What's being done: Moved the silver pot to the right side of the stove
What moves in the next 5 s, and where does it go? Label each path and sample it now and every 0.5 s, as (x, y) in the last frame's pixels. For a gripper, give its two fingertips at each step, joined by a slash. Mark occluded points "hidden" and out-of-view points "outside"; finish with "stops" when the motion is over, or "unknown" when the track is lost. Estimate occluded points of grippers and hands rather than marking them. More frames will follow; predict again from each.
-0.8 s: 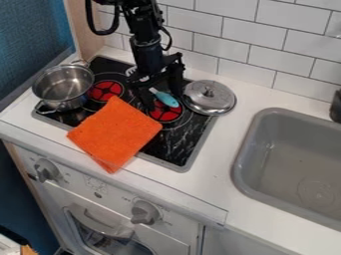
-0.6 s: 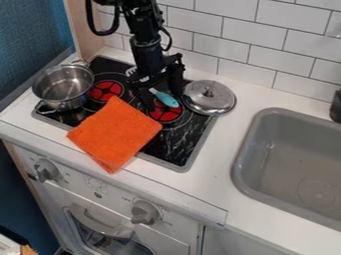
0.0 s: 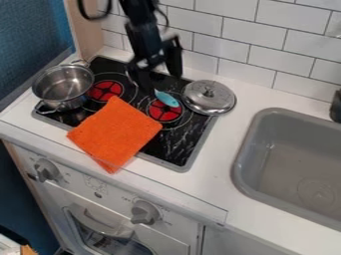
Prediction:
silver pot: (63, 88) (63, 88) (63, 88) (63, 88) (63, 88) (68, 84) (67, 69) (86, 51) (120, 72) (154, 103) (189, 133)
black robot gripper: (151, 95)/(178, 77) (105, 70)/(126, 48) (77, 97)/(85, 67) (81, 116)/(82, 85) (78, 114)/(76, 95) (78, 107)/(76, 99) (74, 94)/(72, 87) (89, 80)/(88, 73) (119, 102)/(119, 95) (149, 134)/(150, 125) (179, 165)/(181, 155)

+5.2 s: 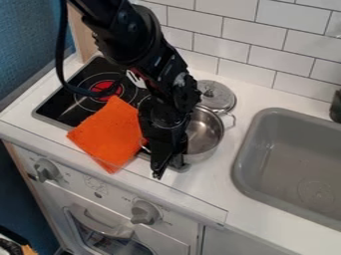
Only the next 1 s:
black robot gripper: (179, 168)/(182, 151) (170, 167)/(184, 137) (168, 141)/(186, 104)

